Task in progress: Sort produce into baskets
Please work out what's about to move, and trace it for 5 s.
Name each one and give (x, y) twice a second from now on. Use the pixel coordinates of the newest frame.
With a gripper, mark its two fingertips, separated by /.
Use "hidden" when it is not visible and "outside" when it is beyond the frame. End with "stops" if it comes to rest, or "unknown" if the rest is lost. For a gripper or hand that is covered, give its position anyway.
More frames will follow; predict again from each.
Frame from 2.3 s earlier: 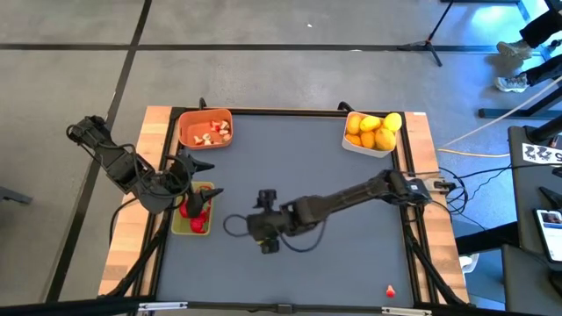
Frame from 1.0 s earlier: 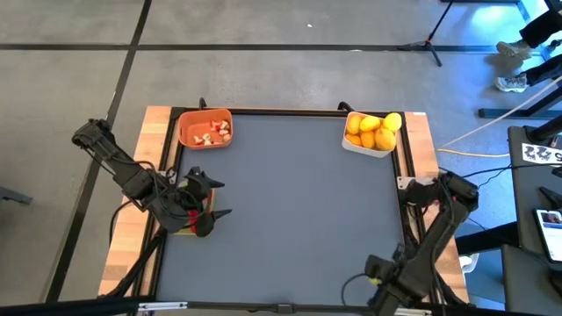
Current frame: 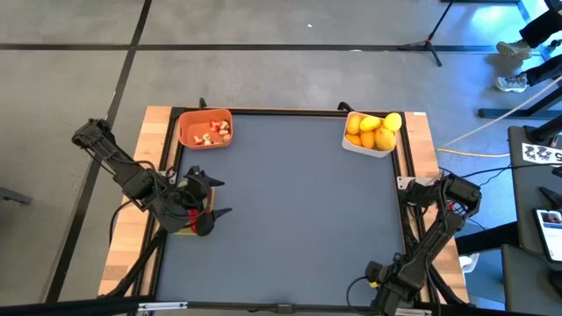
small red and white fruit piece: hidden hidden hidden hidden (292, 213) hidden hidden (291, 216) (284, 205) (263, 178) hidden
robot's left gripper: (225, 184)/(232, 209) (225, 184)/(232, 208) (244, 196)/(249, 218) (277, 196)/(279, 216) (292, 202)/(288, 220) (293, 204)/(289, 217) (291, 212)/(289, 216) (291, 215)/(291, 215) (282, 204)/(282, 204) (263, 180)/(263, 180) (230, 142)/(230, 142)
robot's right gripper: (391, 293)/(395, 284) (384, 289)/(385, 289) (338, 254)/(338, 254) (311, 225)/(311, 225) (296, 217)/(296, 217) (293, 220)/(293, 220) (293, 216)/(293, 216) (294, 222)/(294, 214) (314, 221)/(314, 208) (314, 210)/(315, 197) (309, 207)/(311, 195)

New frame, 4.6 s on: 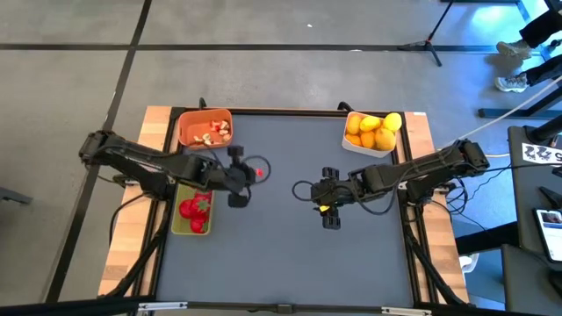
small red and white fruit piece: (258, 173) hidden hidden hidden hidden (214, 135) stops
robot's left gripper: (257, 174)/(257, 174) (224, 134)/(224, 134) (210, 126)/(211, 127) (211, 128)/(218, 137) (223, 138)/(227, 144) (232, 162)/(232, 166) (227, 162)/(227, 163) (224, 161)/(224, 161) stops
robot's right gripper: (314, 209)/(314, 196) (308, 207)/(310, 195) (311, 210)/(312, 199) (304, 211)/(305, 199) (316, 205)/(317, 199) (321, 197)/(321, 196) (327, 168)/(327, 168) (327, 161)/(327, 160) (327, 161)/(327, 161) (338, 168)/(338, 167) (348, 163)/(348, 163)

